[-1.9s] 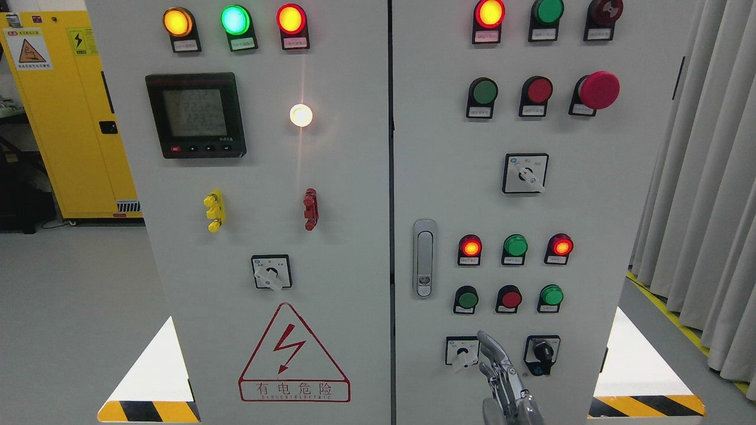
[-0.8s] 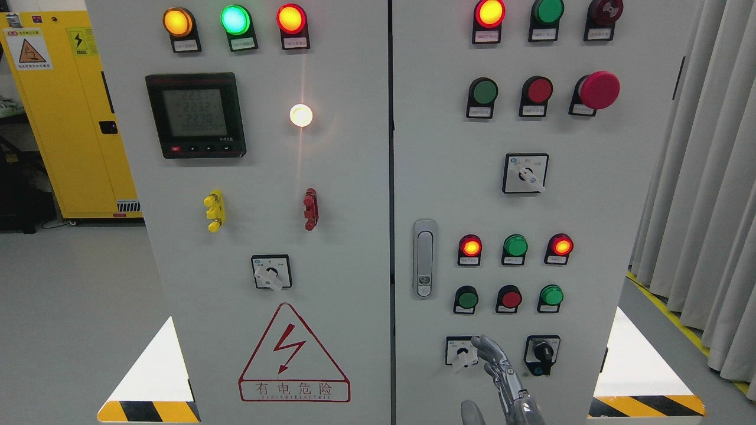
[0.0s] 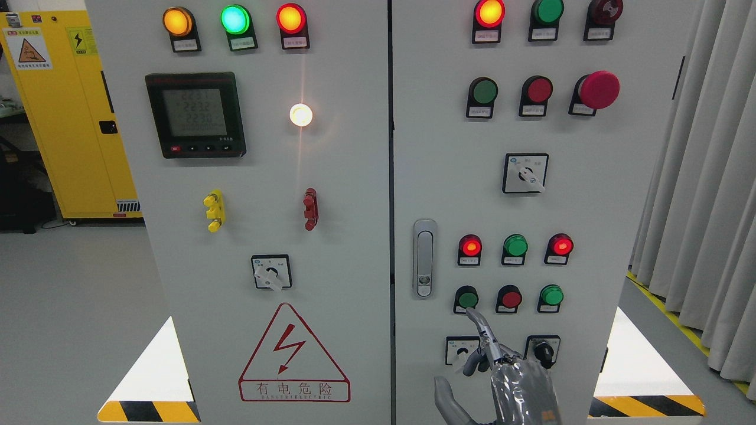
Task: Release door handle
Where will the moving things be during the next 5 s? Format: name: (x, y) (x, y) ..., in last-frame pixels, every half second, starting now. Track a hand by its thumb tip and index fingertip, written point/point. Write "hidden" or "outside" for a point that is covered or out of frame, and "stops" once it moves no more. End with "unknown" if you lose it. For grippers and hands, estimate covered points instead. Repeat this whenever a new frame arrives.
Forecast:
right robot hand: (439, 379)/(468, 309) (424, 365)/(450, 298) (409, 354)/(430, 287) (405, 348)/(424, 280) (405, 346)/(424, 279) (404, 343)/(424, 279) (404, 342)/(424, 279) (403, 345)/(424, 280) stops

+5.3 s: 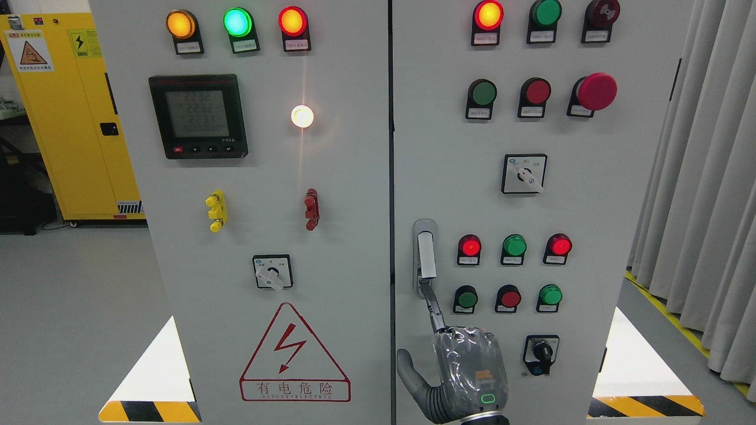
right robot hand: (402, 352)/(423, 284) (402, 354)/(423, 288) (402, 353)/(423, 288) (400, 352)/(422, 288) (411, 354)/(422, 319) (417, 355)/(424, 347) (404, 355)/(433, 365) (397, 341)/(438, 358) (399, 317)/(442, 334) (403, 299)/(448, 317) (408, 288)/(451, 306)

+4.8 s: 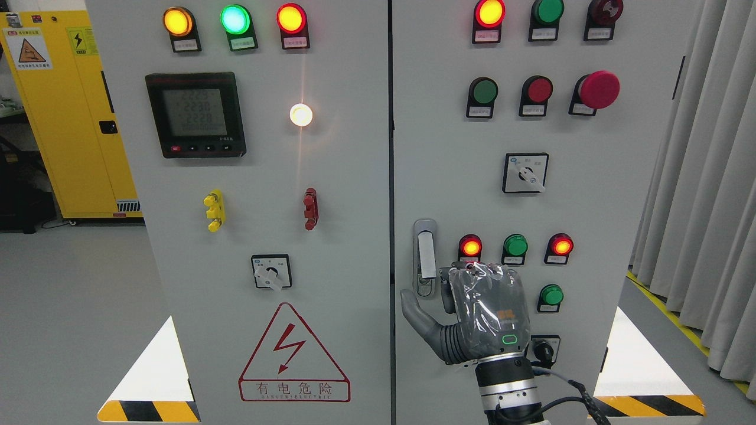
right robot hand: (405, 292)/(450, 309) (411, 285)/(452, 303) (412, 282)/(453, 300) (414, 279)/(454, 297) (414, 276)/(454, 294) (413, 275)/(452, 294) (413, 274)/(452, 293) (413, 274)/(451, 293) (417, 271)/(453, 293) (421, 269)/(454, 294) (423, 268)/(455, 294)

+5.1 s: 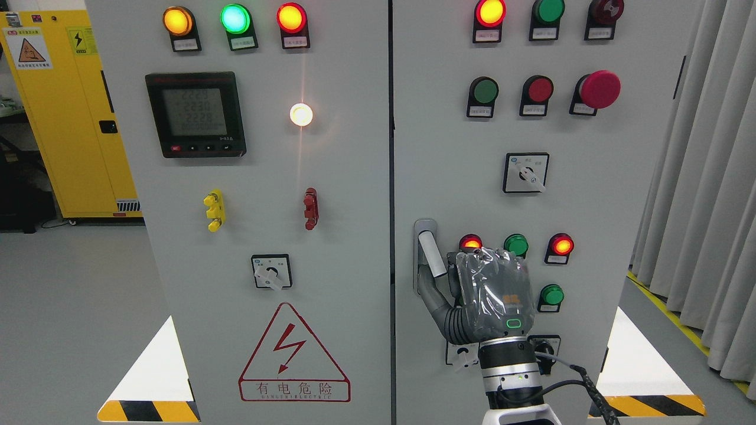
right robot hand: (423, 268)/(455, 294) (426, 268)/(457, 296) (427, 268)/(458, 296) (429, 268)/(460, 296) (432, 267)/(464, 294) (434, 266)/(466, 292) (436, 264)/(468, 290) (438, 262)/(470, 289) (439, 261)/(472, 288) stops

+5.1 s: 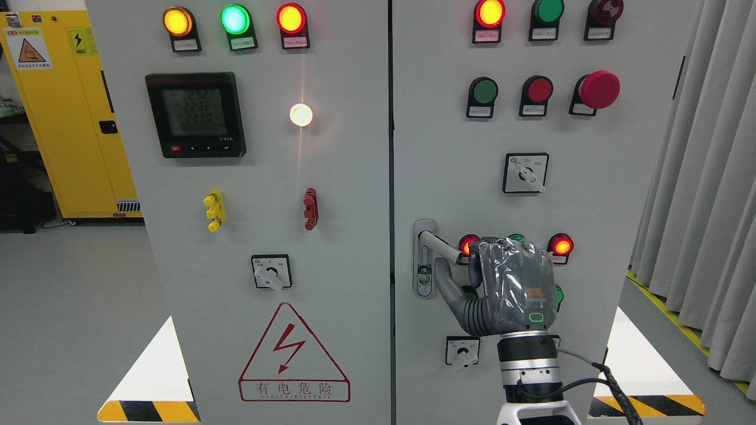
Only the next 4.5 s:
right robot hand: (441, 260)/(475, 284) (441, 260)/(477, 284) (443, 260)/(478, 283) (445, 258)/(482, 280) (449, 254)/(485, 277) (452, 262)/(488, 286) (455, 280)/(487, 304) (472, 287)/(502, 280) (490, 295)/(518, 255) (501, 300)/(528, 240)

